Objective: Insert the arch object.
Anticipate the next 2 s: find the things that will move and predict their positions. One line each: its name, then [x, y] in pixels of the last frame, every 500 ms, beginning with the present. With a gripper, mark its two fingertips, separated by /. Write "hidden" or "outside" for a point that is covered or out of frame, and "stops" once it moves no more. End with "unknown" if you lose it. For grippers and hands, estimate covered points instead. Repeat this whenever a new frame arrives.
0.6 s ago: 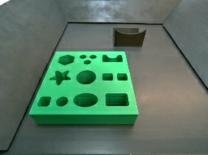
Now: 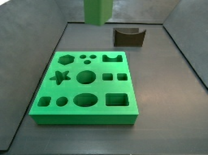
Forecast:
green arch block: [98, 10] [100, 27] [105, 42] [107, 47] [111, 45]
robot gripper: outside [109, 20]/[98, 15] [109, 42]/[103, 36] [109, 48]/[107, 42] [111, 46]/[111, 40]

